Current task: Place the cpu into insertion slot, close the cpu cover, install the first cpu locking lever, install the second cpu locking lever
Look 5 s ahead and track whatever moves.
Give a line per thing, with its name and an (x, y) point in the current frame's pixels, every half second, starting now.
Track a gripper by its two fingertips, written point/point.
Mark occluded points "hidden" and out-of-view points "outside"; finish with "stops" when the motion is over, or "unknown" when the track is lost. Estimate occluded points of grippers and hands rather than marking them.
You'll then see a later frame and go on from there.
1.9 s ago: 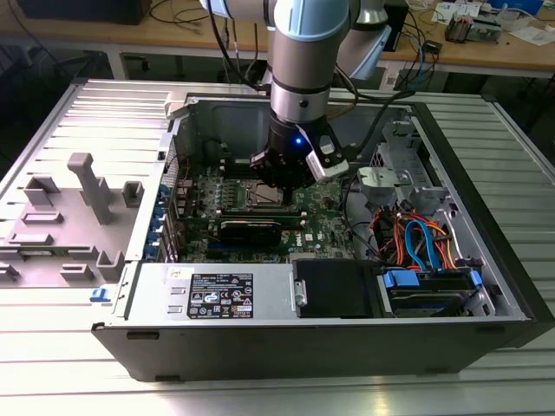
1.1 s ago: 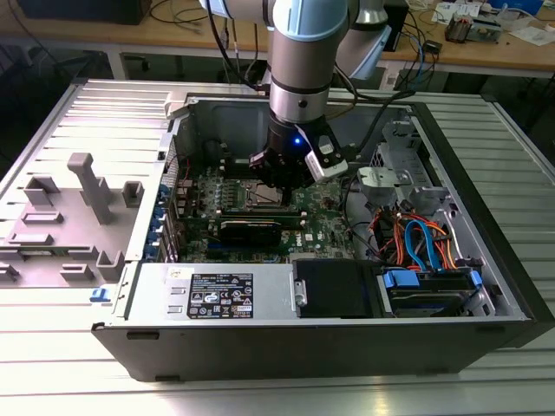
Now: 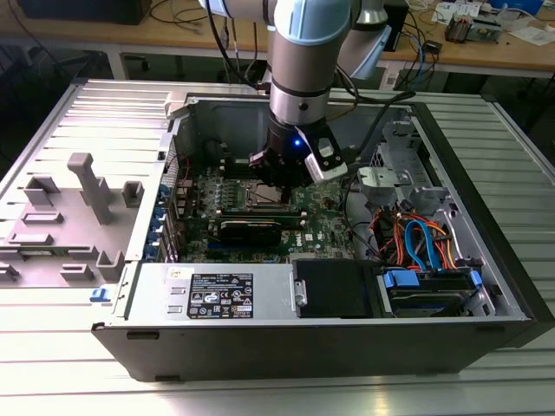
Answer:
gripper: (285, 199)/(285, 199) (284, 199)/(284, 199) (282, 199)/(282, 199) (276, 201)/(276, 201) (267, 200)/(267, 200) (264, 201)/(264, 201) (264, 204)/(263, 204) (263, 203)/(263, 203) (258, 202)/(257, 202) (254, 204)/(254, 204) (248, 203)/(248, 203)

